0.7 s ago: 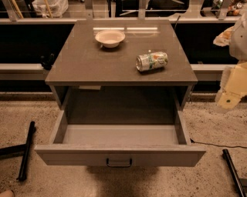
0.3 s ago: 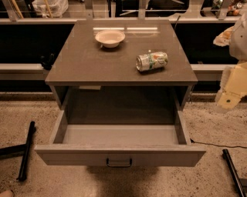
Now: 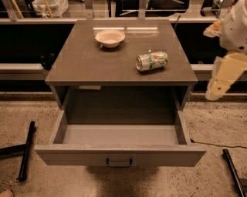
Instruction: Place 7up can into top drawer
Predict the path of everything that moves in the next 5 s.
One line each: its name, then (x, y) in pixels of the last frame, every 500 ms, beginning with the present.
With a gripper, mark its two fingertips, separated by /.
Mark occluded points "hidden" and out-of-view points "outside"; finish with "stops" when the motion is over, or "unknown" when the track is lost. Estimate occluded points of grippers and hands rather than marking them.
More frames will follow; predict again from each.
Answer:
silver and green 7up can: (152, 62) (152, 62) (152, 62) (152, 62) (152, 62) (152, 62) (151, 62) (152, 59) (154, 53) (150, 61) (147, 65)
robot gripper with yellow fingers: (211, 98)/(205, 34) (192, 80)/(179, 24) (179, 74)/(165, 26) (171, 75)/(156, 32) (167, 76)/(150, 36) (162, 76)/(144, 42) (158, 73)/(146, 49) (157, 68)/(148, 51) (160, 62)/(150, 45) (156, 72)/(146, 53) (153, 76)/(143, 57)

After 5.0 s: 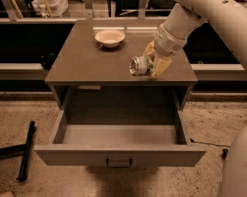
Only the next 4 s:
silver and green 7up can: (147, 65) (137, 83) (128, 104) (130, 114) (127, 118) (119, 118) (115, 119) (112, 120) (110, 121)
robot gripper with yellow fingers: (153, 76)/(143, 57) (143, 94)/(134, 75) (134, 113)/(127, 96) (134, 123)/(129, 107) (128, 127)/(126, 112) (120, 127)/(120, 112) (118, 128)/(118, 111) (118, 131)/(117, 109) (118, 134)/(117, 107)

